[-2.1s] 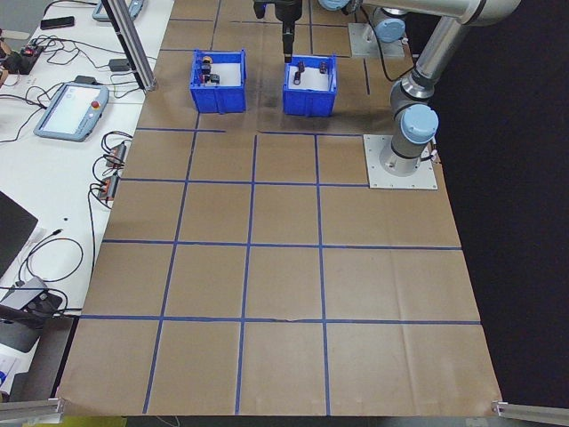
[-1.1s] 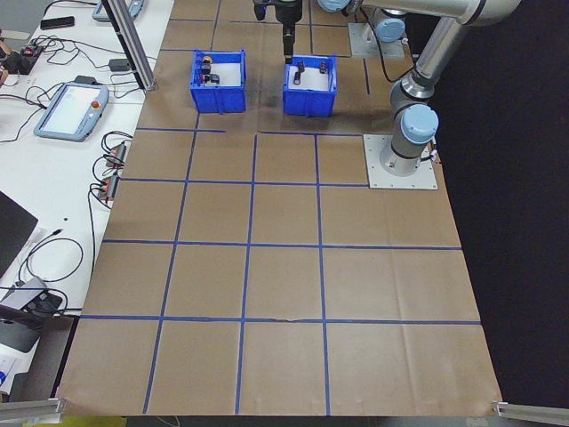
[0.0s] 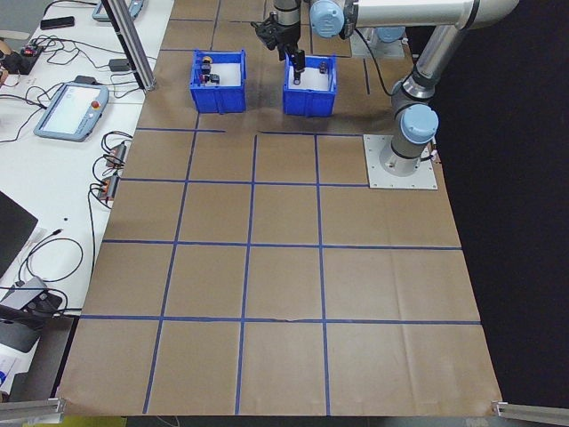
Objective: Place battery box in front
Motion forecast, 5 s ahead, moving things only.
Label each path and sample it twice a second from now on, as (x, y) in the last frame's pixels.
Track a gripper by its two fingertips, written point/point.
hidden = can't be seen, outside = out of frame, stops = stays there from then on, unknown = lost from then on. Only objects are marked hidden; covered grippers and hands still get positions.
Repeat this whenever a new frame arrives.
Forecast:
blue bin with yellow and red buttons: (219, 81) (219, 81) (219, 81) (219, 81) (219, 81) (219, 81) (216, 71) (214, 58) (211, 45) (219, 28) (229, 18)
blue bin with small dark parts: (309, 85) (309, 85) (309, 85) (309, 85) (309, 85) (309, 85) (304, 84) (297, 81) (290, 79) (271, 81) (255, 79)
left gripper: outside outside outside outside (231, 60)/(255, 62) (233, 70)/(252, 71) (234, 62)/(248, 63) (234, 49)/(244, 49) (234, 36)/(240, 36) (241, 19)/(247, 19) outside
right gripper: (300, 72)/(285, 61) (313, 74)/(292, 65) (320, 76)/(300, 69) (327, 78)/(309, 73) (331, 80)/(316, 77) (331, 83)/(322, 81) (327, 82)/(320, 80) (323, 80)/(316, 78) (318, 77)/(313, 76) (301, 79)/(295, 78) (284, 80)/(279, 79)

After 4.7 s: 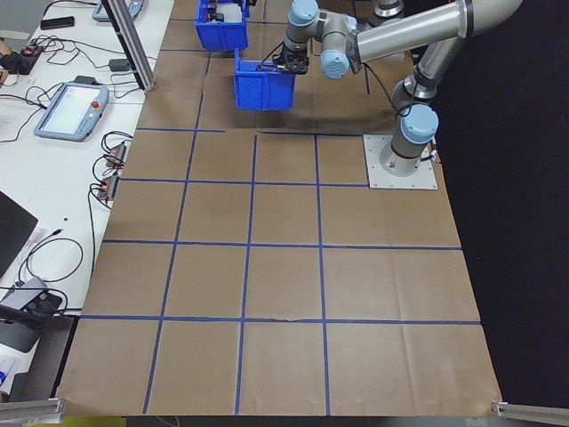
blue bin with yellow and red buttons: (221, 21) (234, 16) (246, 11) (258, 6) (267, 10) (276, 13) (288, 19) (294, 33) (296, 45) (298, 58) (300, 70)
blue bin with small dark parts: (264, 82) (251, 77) (237, 73) (224, 69) (221, 74) stops
left gripper: (244, 13)/(249, 13) outside outside outside outside outside outside (311, 21)/(317, 21) (314, 33)/(319, 33) (316, 45)/(322, 45) (318, 56)/(325, 56)
right gripper: (294, 80)/(289, 79) (279, 81)/(273, 79) (263, 81)/(258, 80) (248, 82)/(242, 80) (246, 85)/(238, 83) (245, 86)/(232, 83) (251, 81)/(230, 76) (268, 77)/(245, 68) (271, 76)/(256, 67) (273, 75)/(267, 65) (276, 74)/(277, 64)

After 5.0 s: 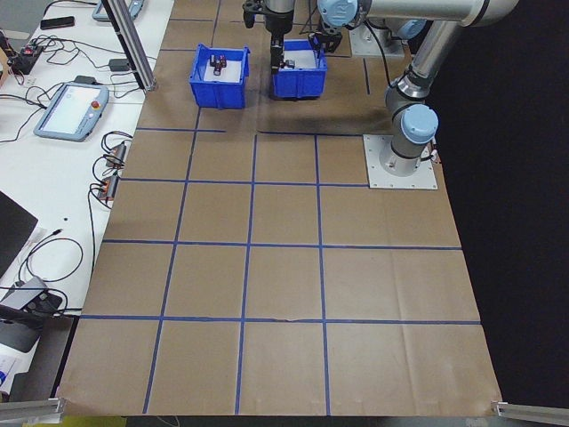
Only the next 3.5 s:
left gripper: (318, 56)/(325, 56) (316, 58)/(326, 58) (315, 58)/(327, 59) (313, 42)/(331, 44) (311, 26)/(336, 28) outside outside outside

